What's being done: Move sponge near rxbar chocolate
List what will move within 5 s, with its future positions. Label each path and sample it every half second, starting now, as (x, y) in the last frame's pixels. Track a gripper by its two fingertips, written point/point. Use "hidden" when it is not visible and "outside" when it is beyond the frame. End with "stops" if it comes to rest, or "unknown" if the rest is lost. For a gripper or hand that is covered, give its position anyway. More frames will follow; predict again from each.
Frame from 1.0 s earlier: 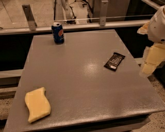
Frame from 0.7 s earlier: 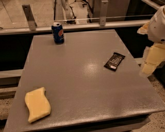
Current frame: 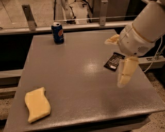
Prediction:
yellow sponge: (38, 104) (38, 104) (38, 104) (38, 104) (38, 104) (38, 104) (35, 104) (44, 91) (59, 66) (60, 61) (67, 57)
robot gripper with yellow fingers: (105, 43)/(120, 86) (78, 59)/(101, 105) (58, 71)/(81, 121) (44, 79)/(65, 130) (38, 80)/(53, 129) (35, 83)/(44, 126) (32, 89)/(36, 119) (41, 78)/(43, 102) (56, 56)/(57, 75) (57, 51)/(58, 69) (65, 48)/(66, 64)

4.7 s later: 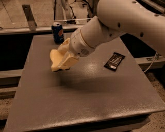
yellow sponge: (60, 59) (71, 56) (82, 53) (92, 51) (101, 49) (102, 50) (102, 52) (102, 54) stops
robot gripper with yellow fingers: (57, 50)/(59, 67) (69, 47)/(70, 62) (80, 44)/(82, 57) (90, 43)/(91, 56) (100, 42)/(100, 54) (101, 43)/(100, 55) (102, 44)/(100, 59) (105, 37)/(100, 63) (110, 30)/(103, 61) (117, 20)/(112, 55) (130, 3)/(127, 45)

